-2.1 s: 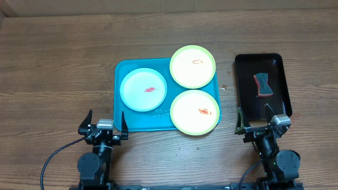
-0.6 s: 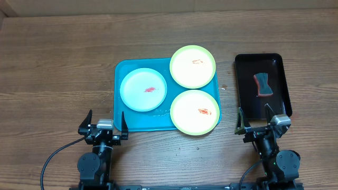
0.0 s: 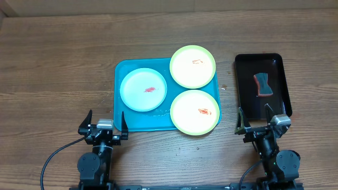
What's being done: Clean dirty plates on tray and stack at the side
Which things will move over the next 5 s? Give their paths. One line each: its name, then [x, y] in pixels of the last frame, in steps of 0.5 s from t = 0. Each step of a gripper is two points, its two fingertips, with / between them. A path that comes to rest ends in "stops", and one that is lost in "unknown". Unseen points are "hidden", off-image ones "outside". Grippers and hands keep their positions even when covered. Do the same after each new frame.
robot's left gripper: [92, 111]/[122, 112] [92, 111]/[121, 112] [92, 111]/[121, 112] [90, 111]/[120, 113] [87, 110]/[119, 112] [87, 110]/[118, 111] [85, 109]/[117, 111] [88, 110]/[120, 113] [89, 98]/[121, 103] [95, 84]/[124, 91] [110, 77]/[135, 84]
robot's right gripper: [238, 110]/[265, 106] [238, 110]/[265, 106] [238, 110]/[265, 106] [239, 108]/[266, 104] [239, 108]/[266, 104] [240, 108]/[268, 103] [240, 108]/[267, 104] [243, 106]/[271, 102] [242, 96]/[272, 92] [242, 86]/[272, 84] [243, 69]/[273, 70]

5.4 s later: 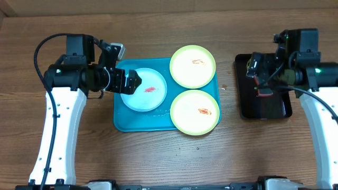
robot's left gripper: [116, 77]/[140, 81] [110, 91]/[126, 85] [115, 95]/[123, 92] [120, 93]/[123, 92] [123, 91]/[123, 91] stops
robot's right gripper: [247, 68]/[276, 72] [246, 71]/[272, 75] [246, 72]/[272, 75] [247, 72]/[273, 76] [255, 71]/[277, 76] [262, 80]/[280, 83] [263, 80]/[275, 81] [262, 85]/[272, 85] [262, 83]/[273, 83] [262, 82]/[273, 82] [258, 87]/[268, 88]

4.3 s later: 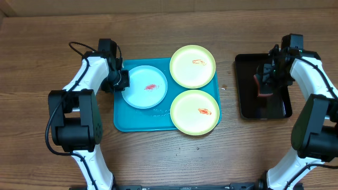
red and green sponge: [263, 84] [263, 84] [263, 85] [263, 85] [263, 85] [267, 75] [229, 78] [191, 81] [158, 83] [149, 87] [158, 80]
robot's right gripper: [262, 82]/[273, 82] [259, 86]/[270, 86] [259, 88]/[267, 88] [259, 88]/[267, 88] [260, 89]/[265, 89] [265, 76]/[265, 76] [191, 69]/[191, 69] [163, 86]/[164, 86] [158, 84]/[158, 84] [147, 90]/[147, 90] [162, 76]/[162, 76]

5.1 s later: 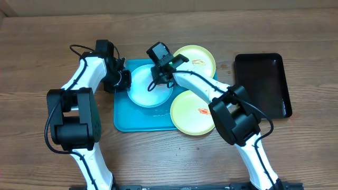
red and green sponge: [161, 79] [155, 90] [152, 92] [152, 88] [151, 95] [147, 94] [159, 82] [161, 90] [150, 90] [172, 73] [204, 49]
robot's right gripper: [165, 76]/[165, 76] [164, 89]/[164, 89] [144, 103]/[144, 103] [165, 80]/[165, 80] [162, 96]/[162, 96] [143, 97]/[143, 96] [163, 82]/[163, 82] [162, 94]/[162, 94] [147, 91]/[147, 91] [165, 75]/[165, 75] [231, 45]/[231, 45]

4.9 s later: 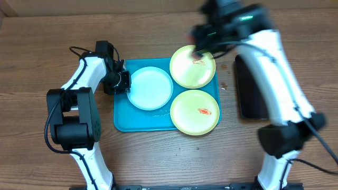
light blue plate: [150, 88] [150, 88] [147, 86] [135, 78] [128, 66] [122, 58] [110, 64] [98, 70] [87, 76] [81, 86] [79, 89]
red and green sponge: [196, 46] [233, 61] [261, 72] [256, 68] [251, 66] [247, 65] stops
robot's left gripper: [129, 91]/[129, 91] [129, 91]/[129, 91] [127, 92]/[127, 92] [110, 74]/[110, 74] [107, 73]/[107, 73] [107, 61]/[108, 61] [109, 60]/[109, 60] [104, 73]/[105, 73] [56, 93]/[56, 92] [61, 102]/[61, 102] [63, 104]/[72, 98]
robot's right gripper: [207, 47]/[207, 47] [265, 61]/[266, 61] [262, 73]/[262, 73] [257, 71]/[258, 71] [246, 68]/[247, 68] stops

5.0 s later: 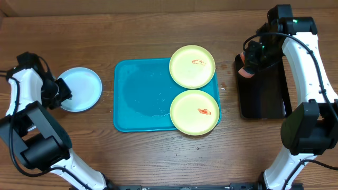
yellow-green plate: [192, 66] [192, 66] [192, 66] [193, 67] [188, 68] [173, 72] [154, 84] [152, 90] stops
red and green sponge: [247, 65] [247, 65] [247, 65] [247, 65] [246, 64] [226, 66] [180, 73] [167, 81] [164, 86] [160, 94] [163, 88]
robot's left gripper: [63, 104]/[72, 98] [106, 60]/[117, 57] [166, 67]/[176, 66] [168, 74]/[174, 73] [172, 70]/[173, 70] [140, 79]/[140, 79] [129, 85]/[129, 85] [131, 93]/[131, 93] [131, 93]/[131, 93] [132, 92]/[132, 92] [133, 91]/[133, 91]
robot's right gripper: [246, 68]/[247, 68] [246, 68]/[247, 68] [247, 68]/[247, 68] [246, 68]/[247, 68] [246, 68]/[247, 68] [234, 63]/[234, 63] [178, 74]/[178, 74] [168, 81]/[168, 81] [166, 88]/[166, 88] [154, 101]/[154, 101] [171, 83]/[171, 83]

